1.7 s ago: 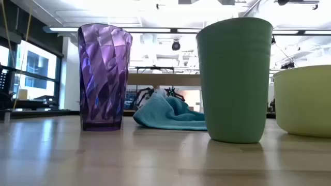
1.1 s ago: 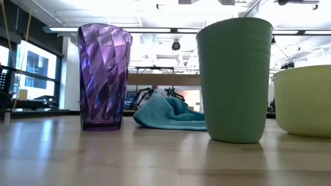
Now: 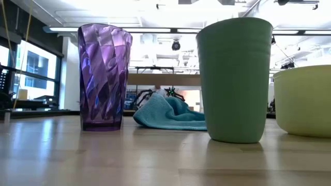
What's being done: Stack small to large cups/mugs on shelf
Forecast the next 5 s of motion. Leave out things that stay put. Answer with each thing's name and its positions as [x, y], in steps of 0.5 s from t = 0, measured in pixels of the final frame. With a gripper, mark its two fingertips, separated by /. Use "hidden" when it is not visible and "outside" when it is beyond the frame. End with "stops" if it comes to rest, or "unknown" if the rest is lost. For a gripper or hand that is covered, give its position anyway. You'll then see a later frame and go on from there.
robot's right gripper: outside outside outside outside outside outside [255, 6]/[255, 6] outside outside outside [283, 18]/[283, 18]

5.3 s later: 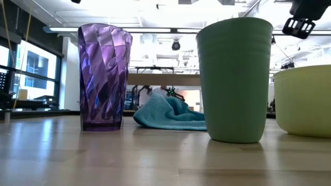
robot's right gripper: [298, 18]/[298, 18] [299, 38]/[299, 38] [290, 33]/[282, 43] [292, 42]/[283, 51] [303, 57]/[294, 65] [292, 60]/[285, 68] [291, 73]/[284, 79] [287, 81]/[281, 86] [289, 79]/[282, 84] [291, 78]/[283, 84] [289, 87]/[286, 89]

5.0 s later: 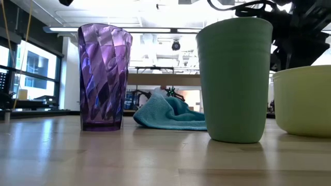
pale yellow wide cup: [320, 101] [313, 89] [282, 61] [251, 33] [231, 36] [215, 46] [209, 51] [207, 58] stops
robot's right gripper: [289, 87]/[286, 89] [286, 84]/[286, 84] [267, 51]/[267, 51] [240, 29]/[240, 29] [215, 38]/[215, 38] [206, 45]/[206, 45] [200, 48]/[200, 48] [199, 57]/[199, 57] stops

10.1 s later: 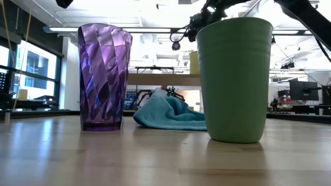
robot's right gripper: [200, 62]/[200, 63] [200, 62]/[200, 63] [201, 62]/[201, 63] [200, 55]/[200, 56] [203, 49]/[203, 51] [206, 40]/[206, 41] [208, 20]/[208, 22] outside outside outside outside

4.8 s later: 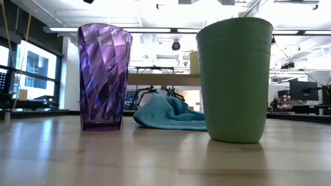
robot's right gripper: outside outside outside outside outside [250, 9]/[248, 13] [241, 13]/[236, 24] [240, 30]/[235, 41] [230, 31]/[226, 41] [234, 26]/[228, 36] [229, 15]/[222, 26]

